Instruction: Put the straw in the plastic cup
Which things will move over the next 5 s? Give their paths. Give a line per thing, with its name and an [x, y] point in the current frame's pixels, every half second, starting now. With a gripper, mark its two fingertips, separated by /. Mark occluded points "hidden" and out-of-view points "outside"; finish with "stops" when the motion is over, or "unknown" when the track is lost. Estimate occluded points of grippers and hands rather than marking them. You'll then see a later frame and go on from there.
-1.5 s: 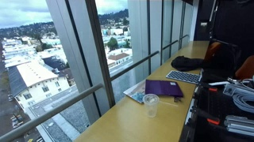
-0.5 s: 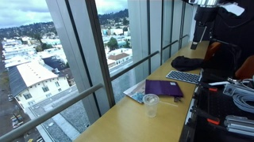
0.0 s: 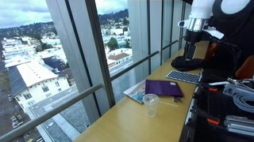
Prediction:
clear plastic straw: [165, 103] [165, 103] [165, 103] [165, 103] [165, 103] [165, 103] [165, 103] [164, 103] [164, 104] [165, 100] [167, 95]
gripper: [184, 57]/[186, 64] [176, 71]/[177, 78] [170, 79]/[171, 87] [166, 82]/[167, 90] [166, 88]/[167, 96] [162, 94]/[162, 102] [157, 100]/[157, 106] [155, 104]/[155, 105] [155, 104]/[155, 105] [156, 102]/[156, 103] [158, 95]/[158, 96]

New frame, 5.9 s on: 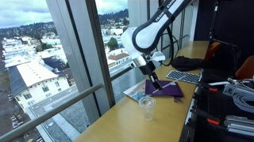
clear plastic straw: [168, 84] [165, 89] [162, 94] [160, 95] [161, 95] stops
gripper: [161, 89]/[161, 90] [157, 92]/[157, 93] [154, 100]/[153, 101] [151, 100]/[150, 100] [155, 101]/[154, 102] [156, 100]/[155, 101] [155, 99]/[154, 100] stops

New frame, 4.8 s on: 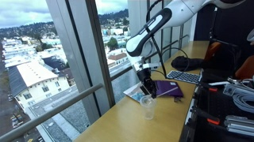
clear plastic straw: [164, 94] [162, 94] [162, 94] [160, 96] [159, 98] [160, 100] stops
gripper: [156, 98]/[155, 99] [155, 98]/[154, 98] [157, 101]/[155, 101] [155, 99]/[154, 100] [157, 96]/[150, 97] [157, 95]/[147, 95] [155, 87]/[150, 90] [161, 83]/[165, 89] [162, 79]/[171, 85] [163, 79]/[173, 85] [158, 87]/[171, 94]

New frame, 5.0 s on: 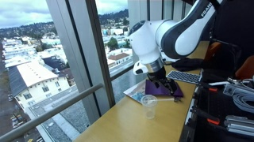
clear plastic straw: [161, 100] [161, 100] [161, 100] [161, 100] [161, 100] [159, 99] [154, 97] [150, 102] stops
gripper: [158, 87]/[171, 94] [162, 89]/[179, 96] [163, 90]/[180, 95] [160, 93]/[178, 99] [159, 94]/[176, 100] [153, 93]/[170, 99] [145, 85]/[160, 92] [141, 78]/[154, 86] [147, 80]/[159, 88] [151, 76]/[165, 81] [145, 75]/[160, 77]

